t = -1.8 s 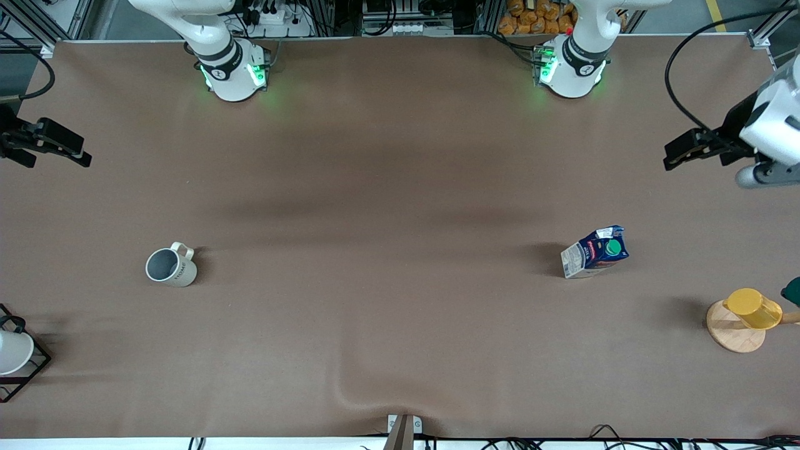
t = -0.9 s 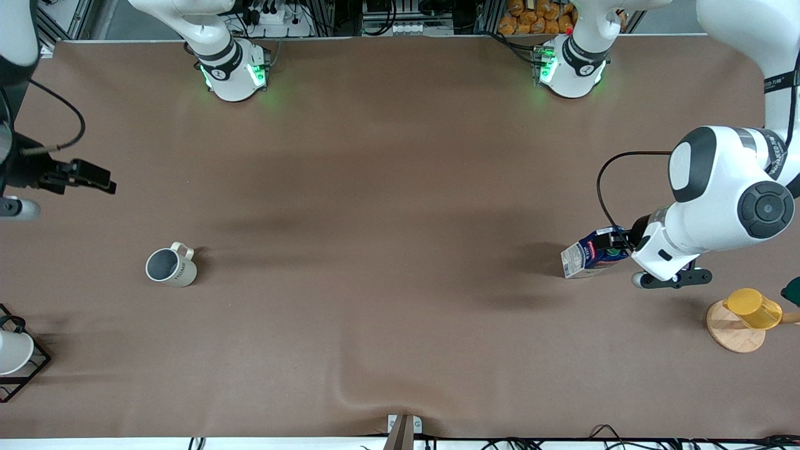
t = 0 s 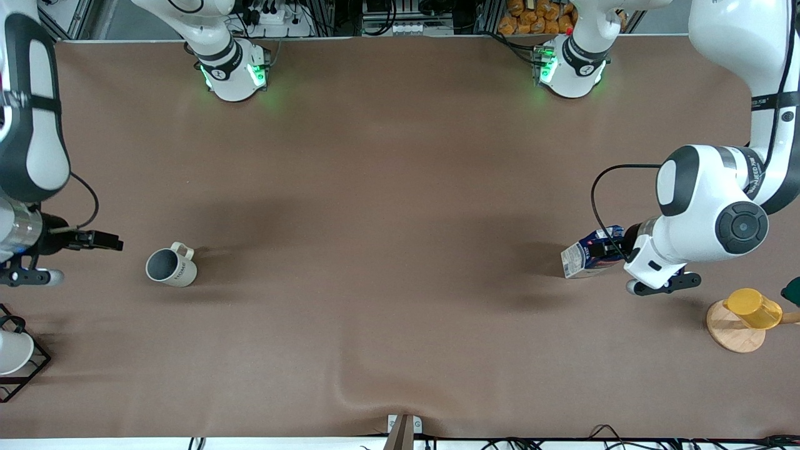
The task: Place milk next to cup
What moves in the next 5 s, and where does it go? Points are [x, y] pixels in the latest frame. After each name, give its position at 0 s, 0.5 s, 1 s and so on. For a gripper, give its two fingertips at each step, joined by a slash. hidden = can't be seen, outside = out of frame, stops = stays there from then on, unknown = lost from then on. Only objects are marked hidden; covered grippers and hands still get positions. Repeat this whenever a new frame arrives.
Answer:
grey mug: [171, 265] [171, 265] [171, 265] [173, 265] [174, 265] [205, 261] [256, 255] [311, 250] [370, 249] [397, 248] [401, 248]
blue and white milk carton: [594, 252] [594, 252] [594, 253] [595, 254] [597, 256] [594, 252] [588, 244] [577, 235] [543, 222] [515, 208] [489, 195]
robot's left gripper: [594, 251]/[632, 244] [593, 249]/[628, 242] [600, 248]/[615, 245] [600, 248]/[615, 246] [604, 249]/[619, 246] [606, 247]/[621, 244] [607, 243]/[623, 240] [585, 224]/[601, 222] [549, 212]/[566, 210] [523, 198]/[540, 196] [487, 178]/[503, 176]
robot's right gripper: [80, 246]/[119, 247] [95, 260]/[131, 261] [112, 264]/[147, 264] [137, 264]/[160, 264] [149, 265]/[152, 264] [159, 261]/[160, 261] [193, 253]/[195, 253] [295, 241]/[296, 242] [357, 238]/[358, 238] [385, 234]/[386, 235] [382, 231]/[393, 239]

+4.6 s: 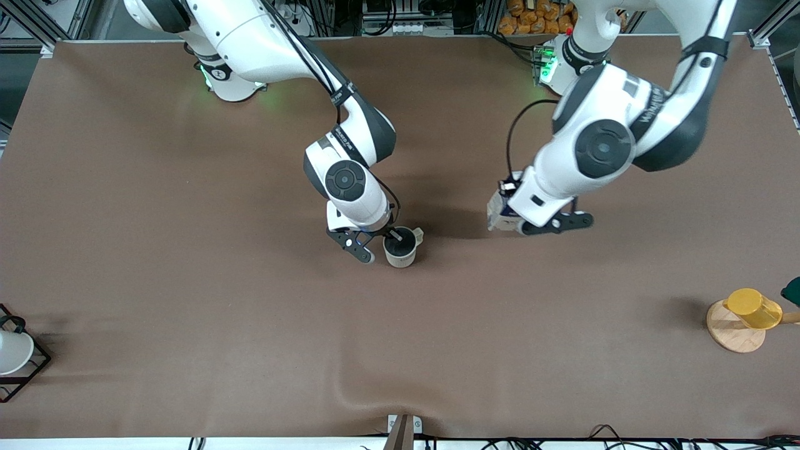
blue and white milk carton: [509, 205] [483, 192] [457, 179] hidden [411, 172] [409, 170] [402, 170] hidden [403, 195] [403, 202] [404, 205]
robot's left gripper: [514, 193]/[530, 191] [481, 174]/[498, 172] [459, 160]/[475, 158] [413, 161]/[428, 158] [404, 164]/[418, 161] [402, 163]/[416, 160] [392, 162]/[406, 160] [401, 180]/[415, 176] [395, 185]/[409, 182] [401, 192]/[415, 190] [399, 196]/[415, 194]
robot's right gripper: [387, 234]/[388, 235] [379, 230]/[395, 241] [333, 228]/[363, 249] [236, 257]/[272, 270] [159, 269]/[200, 273] [94, 256]/[137, 254] [61, 242]/[107, 237] [52, 214]/[101, 207] [65, 173]/[115, 170] [61, 169]/[110, 169] [64, 166]/[111, 172]

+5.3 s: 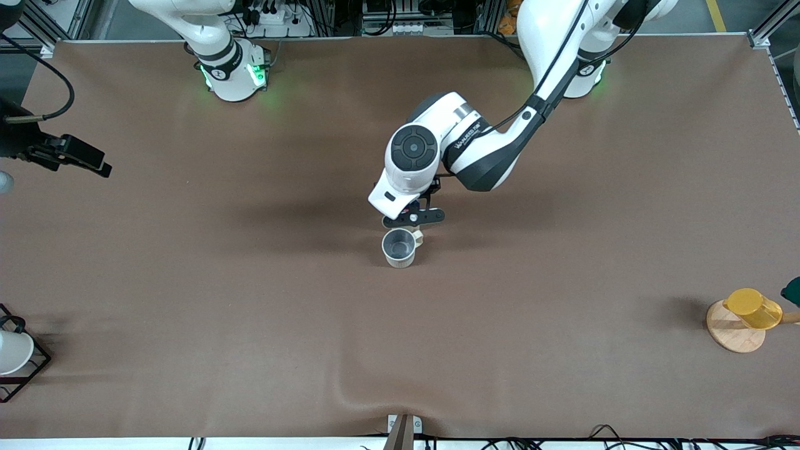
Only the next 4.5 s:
robot's left gripper: [393, 196]/[417, 193] [390, 182]/[430, 177] [532, 203]/[580, 196] [610, 181]/[663, 172] [658, 161]/[712, 153] [675, 152]/[728, 143] [691, 153]/[745, 146] [687, 151]/[743, 148] stops

